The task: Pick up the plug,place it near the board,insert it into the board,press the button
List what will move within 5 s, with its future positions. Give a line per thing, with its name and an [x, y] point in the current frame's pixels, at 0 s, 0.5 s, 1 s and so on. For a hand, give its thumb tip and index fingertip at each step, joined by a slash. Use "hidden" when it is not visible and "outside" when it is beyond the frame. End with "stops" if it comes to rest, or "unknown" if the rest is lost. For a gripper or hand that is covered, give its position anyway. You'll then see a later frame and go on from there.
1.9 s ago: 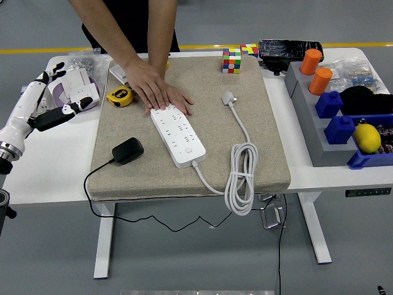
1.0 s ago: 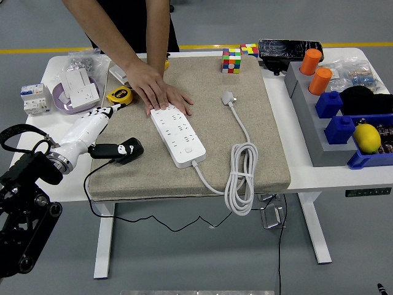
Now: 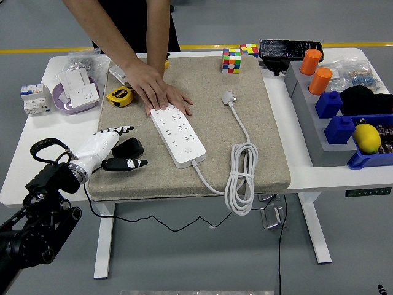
black power adapter plug: [128, 151] [128, 151] [128, 151] [128, 151] [128, 151] [128, 151] [128, 151] [128, 150] [128, 149] [127, 145] [130, 131]
left robot hand: [147, 162]/[133, 128] [141, 161]/[127, 133] [138, 162]/[125, 138] [139, 159]/[126, 138] [140, 157]/[127, 139] [141, 161]/[128, 141] [141, 161]/[128, 141] [139, 157]/[127, 137] [138, 153]/[127, 138] [136, 150]/[125, 135] [141, 135]/[128, 119]

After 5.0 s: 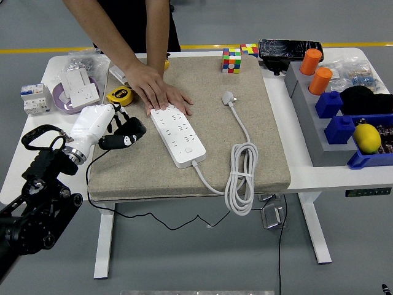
black power adapter plug: [130, 131] [153, 124] [164, 125] [163, 129] [161, 130] [160, 130] [160, 130] [159, 132] stops
left robot hand: [141, 135]/[128, 119] [163, 130]/[153, 112] [175, 131]/[166, 112] [173, 135]/[165, 116] [171, 136]/[162, 118] [170, 136]/[162, 118] [171, 136]/[162, 118] [170, 138]/[161, 120] [170, 138]/[162, 120] [170, 139]/[161, 120] [167, 138]/[165, 114]

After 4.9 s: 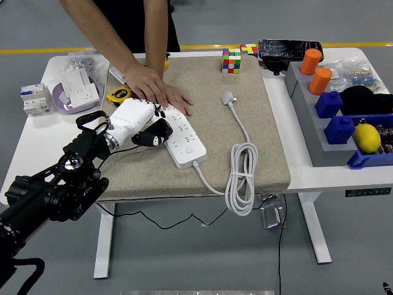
left robot hand: [168, 138]/[164, 117] [163, 137]/[168, 103] [167, 138]/[173, 104] [169, 111]/[164, 84] [152, 88]/[141, 68] [122, 89]/[110, 73] [124, 114]/[107, 96] [137, 134]/[120, 112] [152, 143]/[135, 121] [165, 146]/[149, 125] [172, 145]/[155, 124]

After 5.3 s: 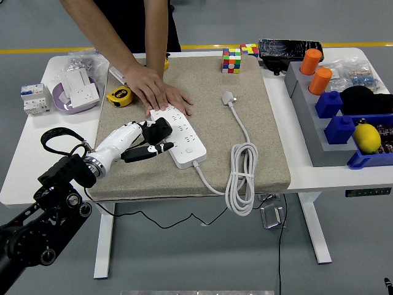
left robot hand: [173, 144]/[157, 124] [176, 147]/[160, 125] [182, 149]/[166, 125] [186, 149]/[172, 125] [188, 149]/[175, 127] [189, 144]/[178, 120] [195, 139]/[185, 110] [205, 148]/[203, 113] [187, 158]/[204, 138] [178, 165]/[195, 146] [176, 169]/[192, 150]

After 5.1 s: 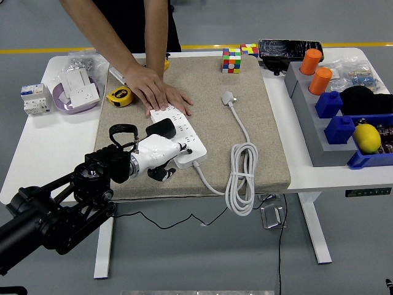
left robot hand: [175, 170]/[192, 151] [176, 170]/[192, 150] [175, 171]/[192, 151] [173, 172]/[191, 151] [178, 162]/[195, 140] [191, 127]/[193, 103] [163, 92]/[160, 74] [168, 114]/[159, 80] [178, 155]/[178, 107] [175, 168]/[190, 135] [173, 171]/[190, 144]

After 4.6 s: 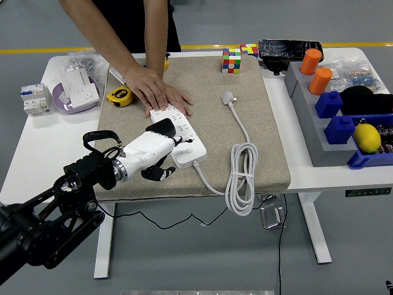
left robot hand: [174, 168]/[192, 141] [172, 172]/[190, 145] [172, 174]/[189, 148] [173, 176]/[190, 149] [173, 177]/[190, 151] [174, 177]/[191, 152] [171, 162]/[187, 134] [163, 122]/[169, 100] [148, 78]/[147, 66] [124, 52]/[133, 48] [162, 90]/[154, 67]

